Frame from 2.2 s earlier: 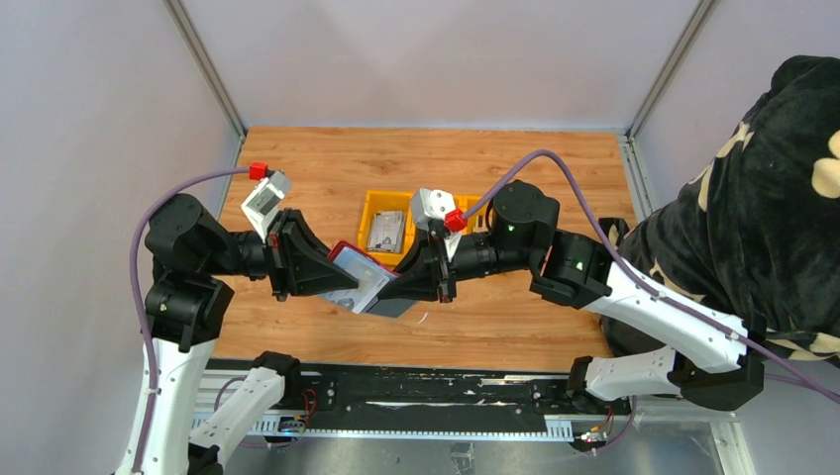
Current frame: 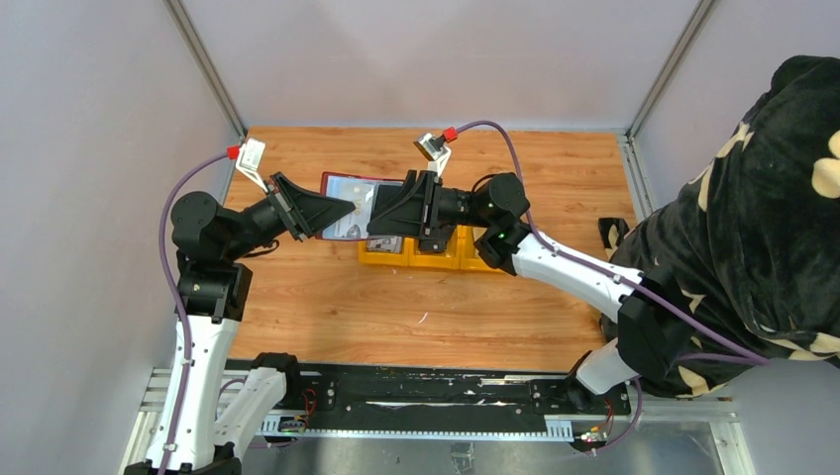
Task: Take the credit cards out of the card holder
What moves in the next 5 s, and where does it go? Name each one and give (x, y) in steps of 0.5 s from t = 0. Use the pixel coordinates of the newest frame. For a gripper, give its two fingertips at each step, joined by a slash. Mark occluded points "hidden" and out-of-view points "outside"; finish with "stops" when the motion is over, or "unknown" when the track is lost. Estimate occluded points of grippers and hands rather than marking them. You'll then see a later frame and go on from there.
red card holder with clear sleeves: (365, 209) (364, 210) (364, 213) (363, 214) (342, 211) (337, 227) (340, 243) (343, 250) (348, 258) (354, 268) (361, 279)
white credit card: (353, 209) (353, 210) (359, 214) (377, 218) (403, 205) (395, 218) (387, 231) (387, 231) (387, 231) (387, 231) hidden
dark grey credit card: (387, 210) (387, 212) (390, 217) hidden (357, 211) (355, 229) (357, 245) (360, 252) (363, 262) (368, 275) (372, 288)
robot's left gripper: (352, 204)/(353, 204) (353, 205)/(353, 205) (354, 208)/(354, 209) (353, 209)/(353, 210) (331, 204)/(333, 205) (328, 227)/(329, 228) (330, 240)/(331, 241) (332, 247)/(333, 249) (336, 255)/(337, 257) (344, 264)/(345, 266) (349, 273)/(350, 274)
robot's right gripper: (367, 226)/(362, 222) (363, 221)/(361, 220) (368, 222)/(368, 222) (380, 227)/(380, 227) (416, 208)/(416, 208) (396, 207)/(396, 207) (388, 228)/(388, 228) (374, 228)/(387, 230) (372, 186)/(401, 176) (381, 247)/(382, 209) (355, 282)/(351, 264)

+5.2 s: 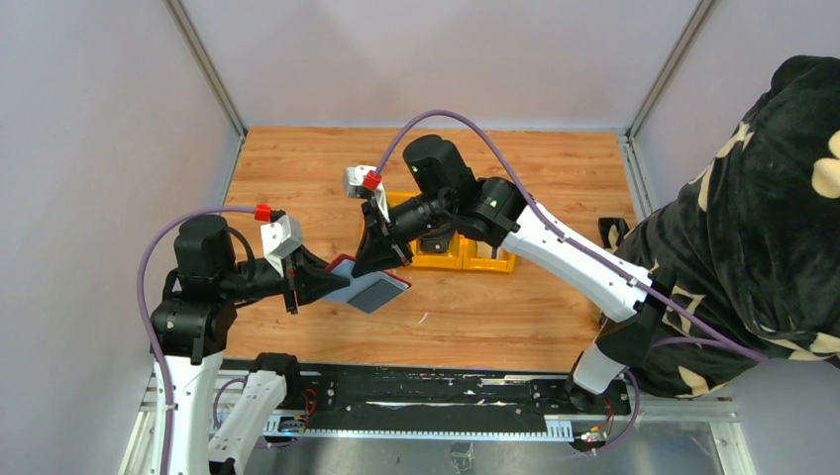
red card holder with clear sleeves: (364, 283) (357, 271) (354, 257) (353, 258) (354, 262) (354, 267) (347, 260) (348, 244) (349, 233) (347, 237) (346, 241)
dark grey credit card: (374, 294) (369, 288) (362, 282) (358, 282) (354, 284) (350, 286) (339, 280) (335, 260) (332, 245) hidden hidden
robot's left gripper: (349, 277)/(350, 279) (342, 262)/(353, 305) (345, 261)/(346, 265) (344, 274)/(345, 275) (345, 284)/(345, 284) (338, 261)/(351, 306) (341, 254)/(352, 295) (339, 248)/(342, 255) (334, 243)/(336, 245) (328, 254)/(330, 257) (319, 251)/(321, 254)
robot's right gripper: (351, 273)/(351, 272) (359, 240)/(359, 239) (369, 231)/(369, 231) (366, 266)/(355, 233) (362, 297)/(353, 266) (347, 265)/(347, 263) (357, 244)/(357, 243) (368, 225)/(368, 224) (353, 249)/(358, 221) (351, 254)/(358, 230) (341, 254)/(353, 217)

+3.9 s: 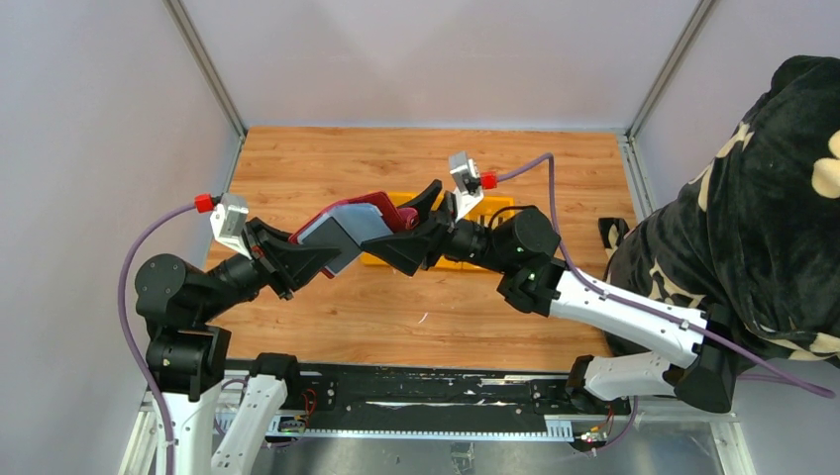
red card holder with clear sleeves: (349, 232) (348, 236) (346, 240) (344, 244) (350, 254) (361, 269) (368, 267) (368, 247) (351, 228) stops
dark grey credit card: (332, 245) hidden hidden hidden hidden (348, 278) (349, 271) (350, 251) (339, 233) stops
robot's left gripper: (337, 243)/(338, 245) (329, 253)/(331, 255) (320, 251)/(322, 253) (316, 252)/(318, 255) (321, 251)/(337, 279) (344, 266)/(348, 285) (348, 271)/(349, 276) (351, 256)/(351, 256) (338, 233)/(339, 233) stops
robot's right gripper: (360, 243)/(364, 221) (347, 251)/(353, 226) (349, 252)/(360, 218) (331, 256)/(341, 228) (355, 260)/(356, 259) (366, 274)/(366, 273) (380, 273)/(380, 272) (385, 264)/(383, 248) (405, 201)/(411, 184) (371, 226)/(372, 220) (365, 231)/(364, 225)

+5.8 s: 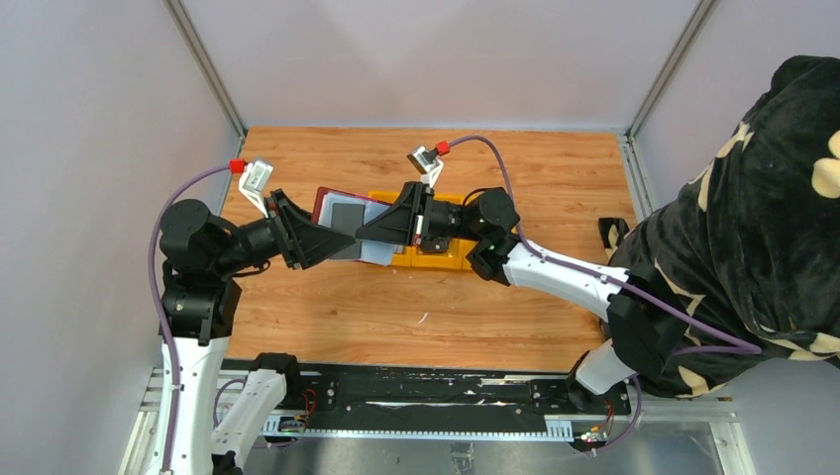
dark grey credit card: (346, 231) (355, 235) (358, 238) (362, 242) (365, 243) (367, 243) (368, 243) (385, 243) (422, 223) (447, 215) (446, 221)
robot's left gripper: (350, 230)/(354, 237) (354, 237)/(355, 240) (354, 238)/(354, 239) (354, 238)/(355, 241) (354, 236)/(354, 237) (353, 234)/(354, 235) (352, 234)/(353, 235) (351, 232)/(352, 233) (342, 222)/(343, 223) stops
robot's right gripper: (356, 232)/(356, 232) (367, 237)/(367, 237) (373, 238)/(371, 236) (376, 240)/(376, 240) (379, 242)/(379, 242) (384, 244)/(382, 243) (377, 241)/(377, 241) (387, 244)/(387, 244) (442, 212)/(442, 212) (446, 223)/(446, 223) (433, 216)/(433, 216)

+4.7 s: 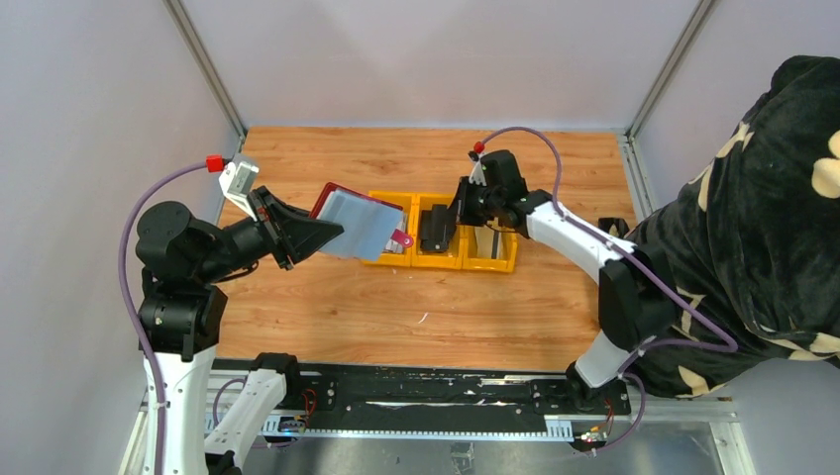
red card holder with clear sleeves: (356, 222) (357, 223) (360, 227) (361, 232) (361, 235) (362, 236) (363, 239) stops
dark grey credit card: (453, 217) (442, 223) (440, 228) (438, 230) (438, 230) hidden hidden hidden (438, 230) stops
robot's left gripper: (340, 223)/(342, 224) (340, 224)/(341, 225) (341, 226)/(343, 228) (345, 232)/(345, 234) stops
robot's right gripper: (442, 219)/(442, 219) (434, 218)/(434, 218) (427, 184)/(446, 183) (404, 190)/(409, 172) (355, 230)/(358, 201) (357, 223)/(359, 217) (389, 246)/(397, 218) (380, 219)/(391, 185) (354, 220)/(366, 187) (346, 226)/(355, 199) (351, 222)/(352, 220)

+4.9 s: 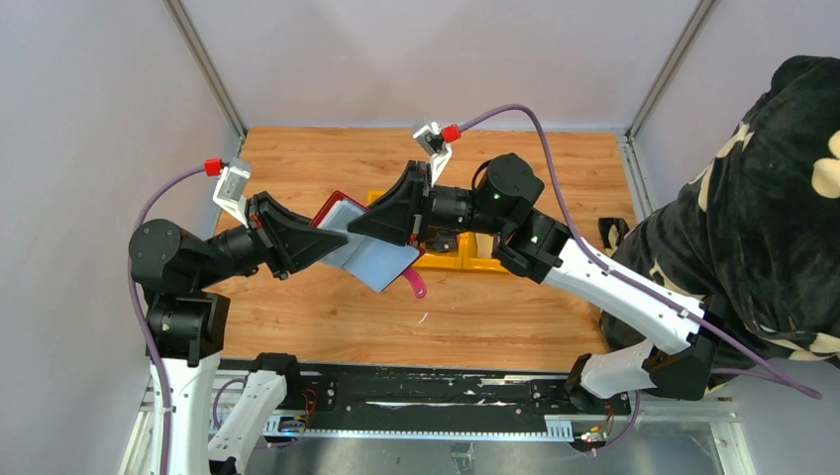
red card holder with clear sleeves: (367, 241) (373, 243) (379, 244) (372, 242) (362, 239) (353, 232) (360, 234) (366, 237) (369, 240) (372, 244) (365, 243)
robot's left gripper: (345, 235)/(346, 237) (345, 232)/(347, 243) (346, 230)/(346, 235) (345, 235)/(345, 236) (339, 232)/(339, 232) (335, 227)/(336, 227) (336, 219)/(336, 219) (338, 219)/(339, 226) (342, 222)/(343, 226) (343, 226)/(343, 227) (343, 229)/(343, 229)
robot's right gripper: (349, 222)/(350, 218) (357, 223)/(357, 221) (369, 227)/(370, 225) (372, 247)/(373, 225) (366, 230)/(368, 211) (347, 224)/(352, 209) (359, 221)/(359, 219) (362, 226)/(362, 225) (366, 233)/(366, 232) (369, 237)/(369, 236) (370, 257)/(368, 228)

